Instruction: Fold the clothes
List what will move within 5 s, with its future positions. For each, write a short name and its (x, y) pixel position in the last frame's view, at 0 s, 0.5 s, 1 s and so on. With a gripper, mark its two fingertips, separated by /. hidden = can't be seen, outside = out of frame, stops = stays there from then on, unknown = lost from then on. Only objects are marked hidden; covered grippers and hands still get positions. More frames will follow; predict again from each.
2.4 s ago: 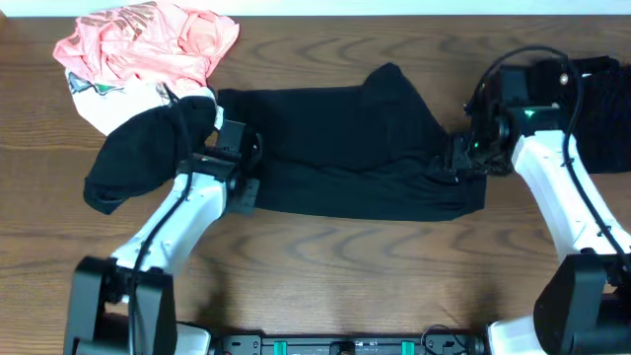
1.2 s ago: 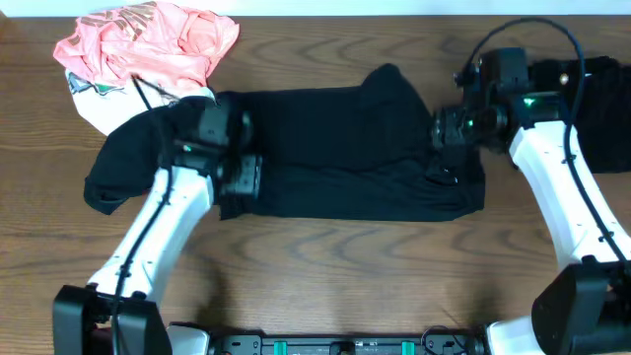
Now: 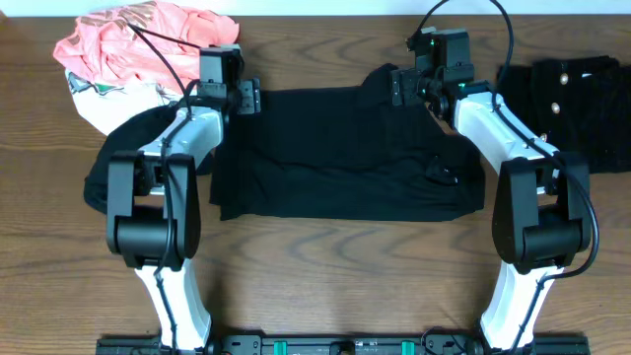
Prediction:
black t-shirt: (345, 154) (345, 154) (345, 154) (345, 154) (345, 154) (345, 154) (346, 153) (347, 152) (347, 153) (347, 166) (347, 169)
robot's left gripper: (221, 88)/(253, 88) (231, 96)/(245, 96) (229, 95)/(248, 96) (236, 93)/(238, 93) (236, 94)/(237, 94) (236, 94)/(237, 94) (236, 96)/(237, 96) (230, 97)/(231, 97) (217, 92)/(218, 92) (218, 121)/(219, 121) (218, 131)/(219, 131)
robot's right gripper: (392, 79)/(428, 72) (392, 75)/(426, 68) (390, 81)/(424, 74) (389, 81)/(421, 74) (387, 87)/(418, 81) (403, 88)/(403, 88) (440, 84)/(440, 84) (437, 82)/(437, 82) (434, 90)/(434, 90) (437, 121)/(442, 120) (435, 122)/(453, 116)

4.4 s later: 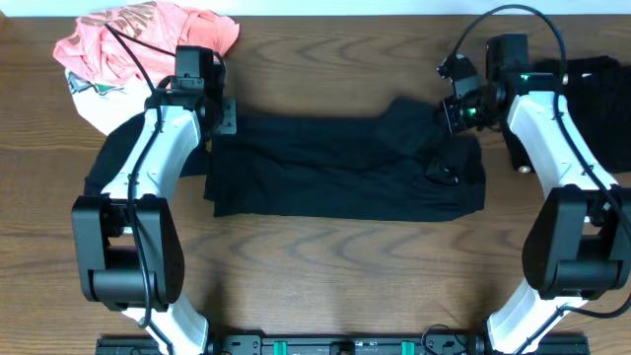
robot's left gripper: (218, 118)/(219, 118) (218, 129)/(219, 129) (204, 150)/(230, 152) (203, 156)/(243, 157) (207, 151)/(247, 153) stops
robot's right gripper: (438, 117)/(438, 117) (436, 126)/(455, 120) (425, 113)/(446, 106) (415, 112)/(433, 107) (392, 127)/(413, 114) (396, 124)/(414, 113) (406, 122)/(406, 122) (412, 130)/(412, 130) (417, 139)/(417, 139) (421, 165)/(439, 159) (423, 144)/(439, 139)

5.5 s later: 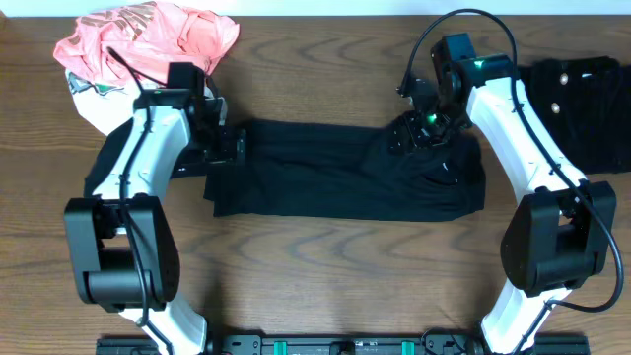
robot's left gripper: (205, 160)/(245, 158) (214, 179)/(251, 174) (209, 165)/(246, 162) (197, 164)/(234, 163) (181, 166)/(218, 162) (159, 170)/(196, 160) (156, 168)/(193, 157) (156, 156)/(193, 144) (196, 148)/(233, 145) (205, 160)/(239, 157) (213, 162)/(242, 160)

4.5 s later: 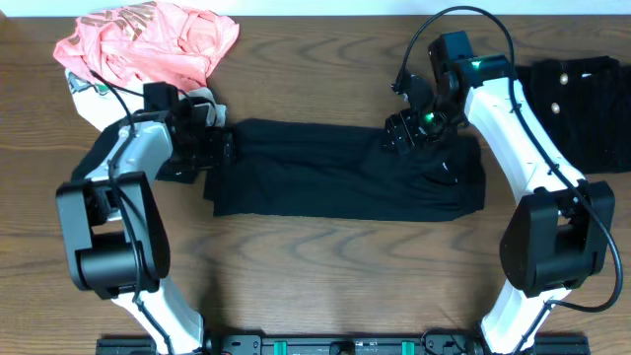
black t-shirt: (347, 171) (347, 171) (348, 171) (350, 171) (341, 170) (339, 170) (352, 171) (362, 172) stops
robot's left gripper: (205, 160)/(239, 157) (213, 162)/(242, 160) (226, 167)/(249, 165) (243, 169)/(249, 168) (237, 166)/(239, 166) (223, 154)/(224, 154) (269, 158)/(270, 158) (295, 161)/(297, 161) (298, 162)/(333, 176) (316, 168)/(349, 184) (328, 176)/(361, 193)

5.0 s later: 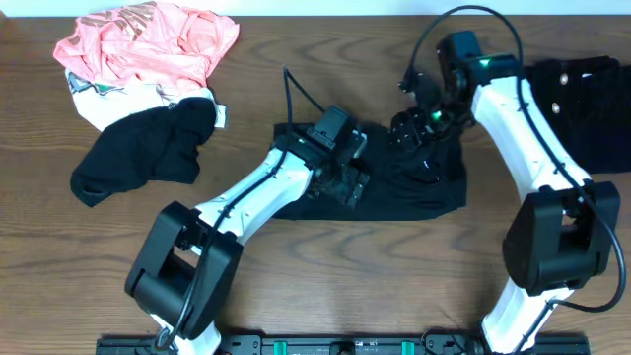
robot's left gripper: (328, 176)/(361, 193) (279, 158)/(319, 170) (253, 166)/(293, 179) (235, 161)/(275, 173) (236, 172)/(275, 184) (294, 181)/(329, 202) (297, 173)/(333, 193) (275, 126)/(315, 136) (263, 140)/(301, 149) (245, 145)/(284, 152) (237, 147)/(276, 151)
robot's right gripper: (393, 143)/(422, 137) (427, 119)/(459, 120) stops

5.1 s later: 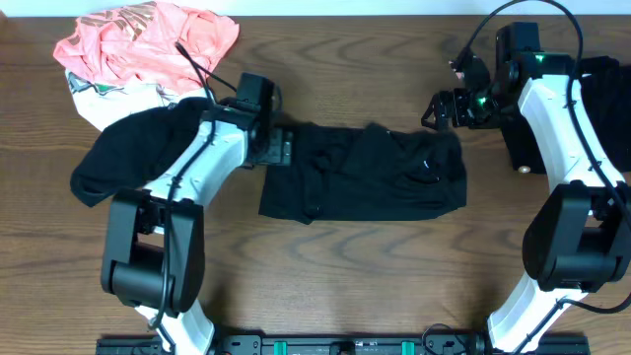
black t-shirt: (364, 173) (364, 173) (364, 173) (364, 173) (364, 173) (364, 173) (364, 173) (363, 173) (389, 169) (398, 165) (367, 164)
robot's left gripper: (247, 149)/(286, 153) (296, 159)/(333, 170) (320, 160)/(356, 175) (322, 146)/(361, 163) (273, 141)/(317, 153) (270, 140)/(314, 152) (270, 140)/(314, 153) (270, 140)/(314, 153) (270, 140)/(314, 153) (244, 133)/(289, 141) (182, 136)/(231, 133)
robot's right gripper: (425, 120)/(460, 120) (425, 120)/(460, 120) (425, 121)/(460, 121) (425, 130)/(459, 131) (431, 150)/(461, 151) (441, 168)/(471, 172) (426, 168)/(450, 172) (435, 174)/(435, 174) (465, 157)/(465, 157) (468, 147)/(468, 147) (383, 136)/(383, 136)

